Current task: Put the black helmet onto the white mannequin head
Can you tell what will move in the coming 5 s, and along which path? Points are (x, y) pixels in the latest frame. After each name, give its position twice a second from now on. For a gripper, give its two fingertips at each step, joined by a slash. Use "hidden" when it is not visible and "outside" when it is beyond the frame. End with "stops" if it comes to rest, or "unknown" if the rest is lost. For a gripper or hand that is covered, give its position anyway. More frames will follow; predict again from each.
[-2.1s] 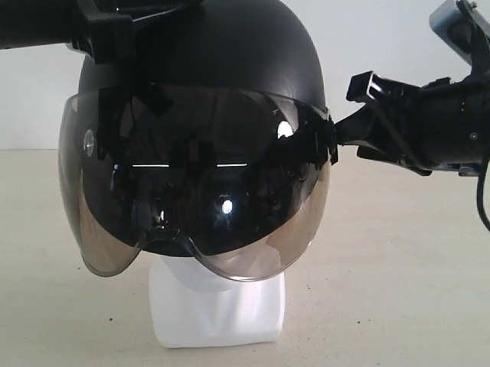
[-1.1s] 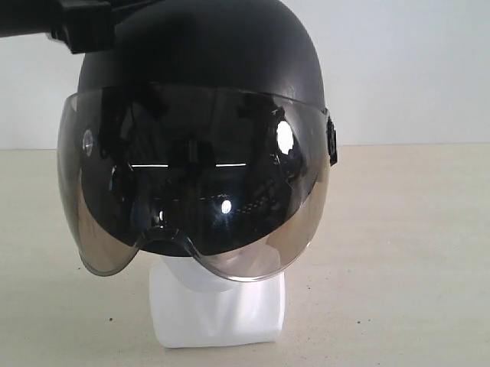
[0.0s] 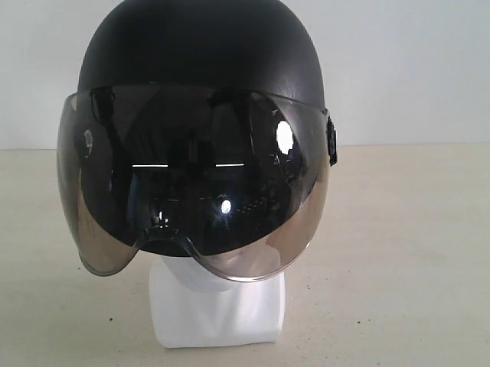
right gripper: outside (186, 24)/(181, 19) (160, 36)/(154, 31) (163, 26)/(156, 22) (165, 69)/(157, 66) (168, 113)/(158, 109) (165, 161)/(155, 157) (207, 199)/(195, 196) outside outside (398, 263)/(404, 247)

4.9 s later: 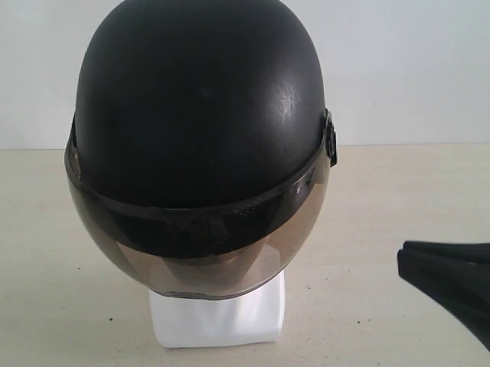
right gripper: (399, 261)/(405, 245) (394, 270)/(400, 254) (394, 272)/(401, 256) (449, 217)/(461, 200) outside outside outside outside outside outside outside

